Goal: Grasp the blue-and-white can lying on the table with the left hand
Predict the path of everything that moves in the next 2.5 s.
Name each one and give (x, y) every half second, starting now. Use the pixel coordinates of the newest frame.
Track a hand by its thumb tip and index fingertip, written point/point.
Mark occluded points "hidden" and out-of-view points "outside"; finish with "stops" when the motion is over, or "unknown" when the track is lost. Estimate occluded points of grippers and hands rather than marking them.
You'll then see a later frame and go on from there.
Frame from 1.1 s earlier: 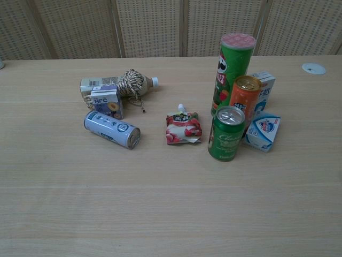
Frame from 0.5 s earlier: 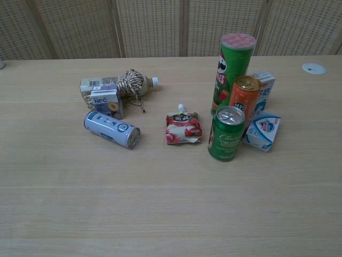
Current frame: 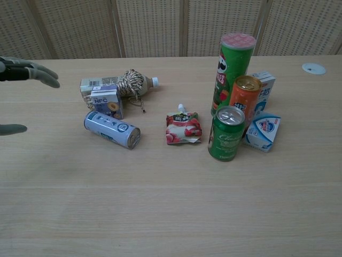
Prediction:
blue-and-white can: (112, 130) (112, 130) (112, 130) (105, 136) (93, 140) (89, 132)
left robot hand: (27, 128)/(59, 86) (77, 140)/(107, 105) (102, 147)/(125, 115) (103, 153)/(122, 129) (93, 152)/(110, 134) (90, 144)/(107, 126)

